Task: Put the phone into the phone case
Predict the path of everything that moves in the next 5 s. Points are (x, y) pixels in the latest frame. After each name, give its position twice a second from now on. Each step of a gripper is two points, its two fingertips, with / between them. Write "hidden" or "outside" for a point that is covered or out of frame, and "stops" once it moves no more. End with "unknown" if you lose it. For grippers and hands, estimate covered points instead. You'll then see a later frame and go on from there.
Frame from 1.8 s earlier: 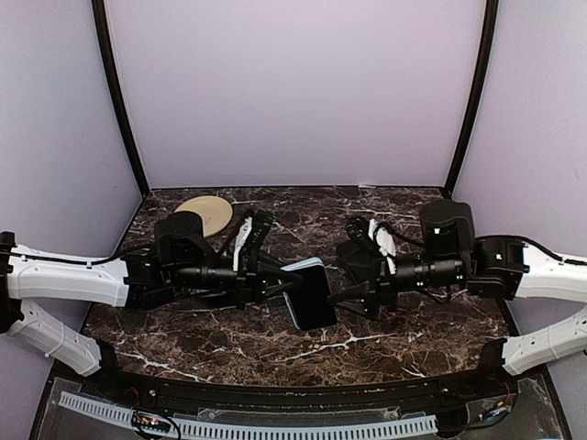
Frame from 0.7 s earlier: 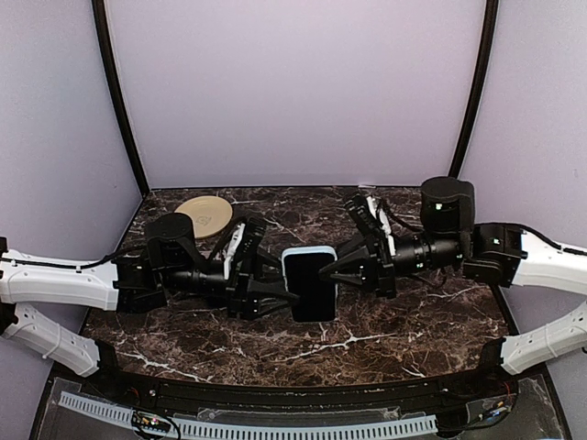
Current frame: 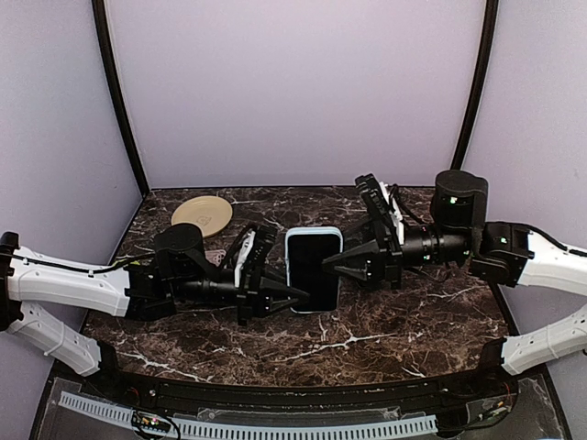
phone in light blue case: (314, 269) (304, 254) (298, 246) (299, 247) (298, 253) (326, 241) (373, 237) (411, 242) (417, 255) (420, 259) (422, 261)
robot's left gripper: (307, 292)/(307, 297) (298, 275)/(297, 281) (297, 269)/(297, 274) (297, 272)/(298, 277) (296, 274)/(297, 283) (265, 254)/(286, 280) (237, 232)/(269, 252) (242, 234)/(271, 257) stops
robot's right gripper: (324, 267)/(323, 248) (322, 287)/(320, 268) (319, 283)/(320, 265) (319, 259)/(320, 240) (312, 254)/(312, 250) (327, 246)/(329, 244) (379, 220)/(382, 220) (414, 235)/(417, 236) (421, 249)/(427, 251) (424, 254)/(437, 257) (425, 271)/(438, 270)

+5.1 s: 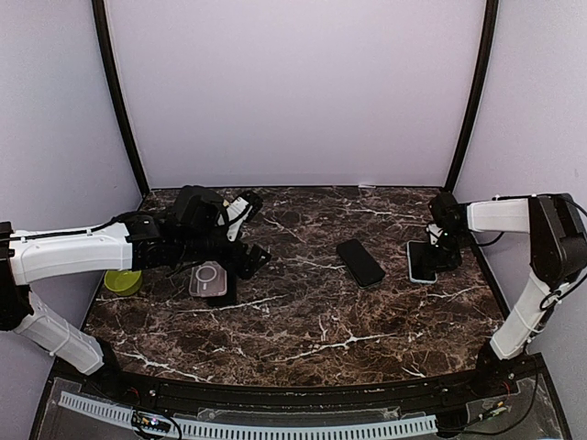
clear phone case with white ring: (208, 273) (208, 273) (208, 273) (208, 273) (209, 273) (209, 272) (220, 234) (238, 227) (251, 240) (303, 289) (323, 328)
robot's left gripper: (240, 235)/(269, 257) (237, 229)/(265, 252) (220, 224)/(251, 243) (183, 251)/(200, 252) (188, 271)/(197, 271) (196, 273)/(196, 273) (206, 228)/(207, 228) (218, 218)/(219, 219) (215, 226)/(235, 233) (206, 220)/(238, 232) (226, 213)/(256, 225)
robot's right gripper: (424, 271)/(436, 270) (414, 264)/(427, 262) (336, 248)/(363, 237) (335, 267)/(362, 255) (339, 276)/(365, 263) (341, 270)/(368, 257) (285, 252)/(311, 231) (243, 244)/(257, 234) (261, 238)/(263, 237) (318, 304)/(320, 304) (330, 317)/(348, 312)

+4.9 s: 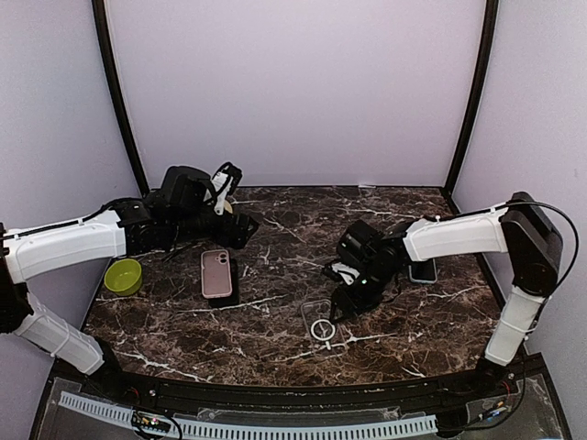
black phone: hidden (360, 262) (360, 262) (360, 262) (360, 261) (363, 262) (364, 263) (365, 264) (351, 256) (326, 242) (301, 228)
robot's left gripper: (226, 214)/(256, 226) (219, 210)/(248, 222) (218, 211)/(247, 224) (218, 212)/(247, 225) (220, 213)/(248, 226) (220, 213)/(248, 226) (220, 213)/(248, 226) (216, 211)/(244, 224) (216, 211)/(244, 224) (243, 220)/(263, 232) (277, 228)/(286, 242)
robot's right gripper: (331, 321)/(347, 316) (330, 244)/(362, 230) (340, 261)/(367, 246) (343, 262)/(366, 248) (346, 266)/(372, 251) (351, 270)/(372, 259) (353, 269)/(377, 256) (358, 276)/(379, 265) (364, 278)/(385, 267) (336, 279)/(353, 254) (300, 256)/(314, 219)

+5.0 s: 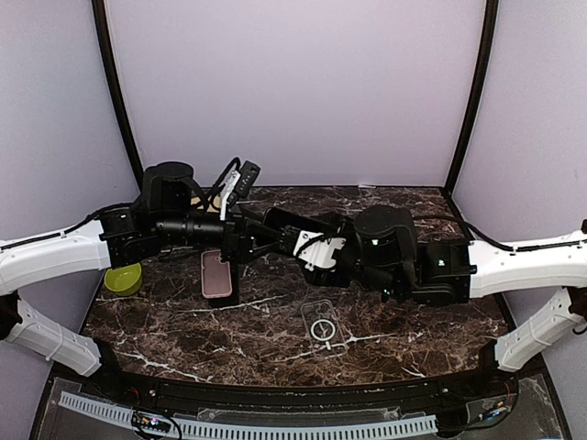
black phone: (299, 227) (296, 226) (266, 199) (272, 205) (281, 219) (301, 251) (304, 250) (276, 194) (272, 187) stops
robot's left gripper: (277, 228)/(286, 241) (283, 232)/(284, 233) (246, 202)/(247, 204) (251, 208)/(251, 211) (257, 209)/(260, 231) (282, 256)/(284, 273) (288, 266)/(288, 271) (269, 214)/(272, 217) (267, 209)/(270, 211) (266, 211)/(269, 213) (266, 214)/(269, 216)
robot's right gripper: (298, 257)/(312, 219) (299, 254)/(311, 216) (321, 217)/(345, 174) (307, 220)/(305, 203) (307, 223)/(306, 218) (323, 243)/(322, 238) (323, 247)/(322, 217) (272, 209)/(301, 188) (253, 179)/(292, 173) (250, 181)/(288, 175) (253, 185)/(286, 179)

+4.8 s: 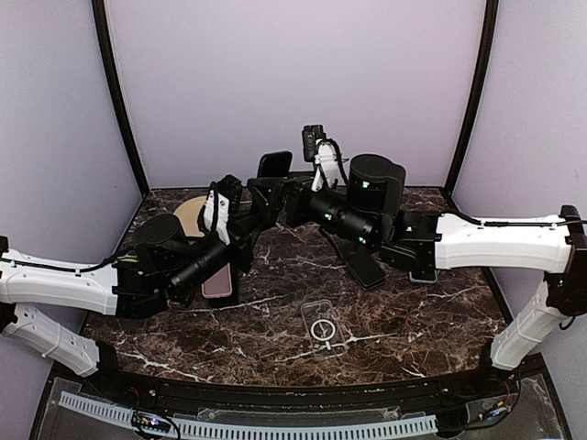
black phone: (270, 189) (274, 194) (275, 195) (310, 214) (342, 230) (361, 236) (366, 236) (368, 236) (370, 238) (360, 257) (340, 296)
robot's left gripper: (265, 212)/(269, 214) (267, 217)/(270, 219) (268, 218)/(271, 220) (252, 238)/(274, 256) (300, 328)/(305, 343) (314, 350)/(315, 359) (310, 338)/(312, 347) (298, 350)/(299, 358) (326, 348)/(327, 356) (306, 311)/(310, 320) (254, 259)/(264, 267)
robot's right gripper: (250, 182)/(287, 176) (254, 188)/(282, 182) (257, 188)/(280, 182) (288, 202)/(314, 197) (328, 229)/(355, 223) (344, 229)/(371, 223) (348, 227)/(376, 220) (349, 226)/(376, 220) (352, 228)/(380, 221) (345, 244)/(372, 237) (313, 302)/(336, 288)

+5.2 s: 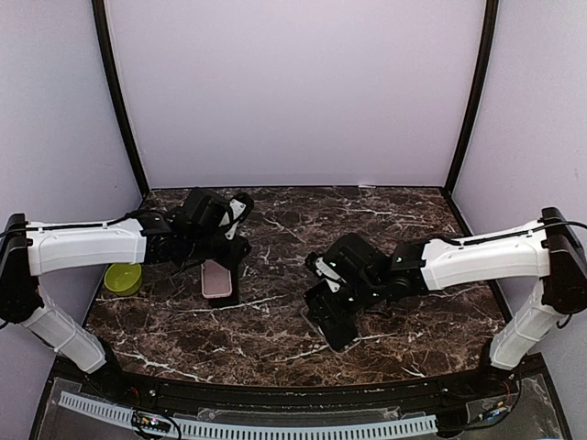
robot's left gripper: (238, 244)/(250, 250) (235, 240)/(246, 247) (234, 239)/(245, 246) (234, 239)/(245, 246) (234, 239)/(246, 246) (234, 240)/(246, 247) (235, 240)/(246, 247) (241, 244)/(254, 254) (277, 311)/(283, 322) (287, 317)/(293, 326) (289, 312)/(296, 320)
robot's right gripper: (311, 316)/(333, 301) (313, 324)/(336, 308) (307, 317)/(330, 301) (310, 306)/(334, 294) (311, 313)/(335, 302) (311, 315)/(335, 303) (312, 320)/(340, 305) (311, 317)/(338, 301) (331, 287)/(342, 282) (330, 294)/(334, 293) (328, 307)/(331, 306)

